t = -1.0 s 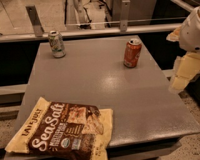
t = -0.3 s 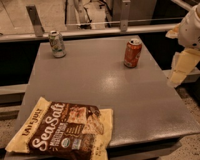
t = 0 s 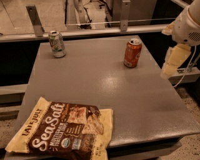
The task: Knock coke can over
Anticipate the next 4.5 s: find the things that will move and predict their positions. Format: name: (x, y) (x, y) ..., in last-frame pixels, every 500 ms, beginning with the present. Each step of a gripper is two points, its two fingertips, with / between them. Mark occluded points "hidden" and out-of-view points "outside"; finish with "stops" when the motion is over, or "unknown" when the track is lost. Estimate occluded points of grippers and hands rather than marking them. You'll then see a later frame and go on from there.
red coke can: (133, 53) (133, 53) (133, 53) (131, 54) (129, 54) (125, 54) (111, 61) (101, 68) (102, 72) (100, 70)
robot gripper: (164, 77)/(163, 32) (156, 70)/(159, 32) (149, 68)/(154, 35) (142, 70)/(146, 39) (134, 72)/(137, 42) (126, 73)/(127, 44) (119, 72)/(118, 42) (115, 71)/(114, 39) (115, 70)/(114, 37) (121, 68)/(120, 35)

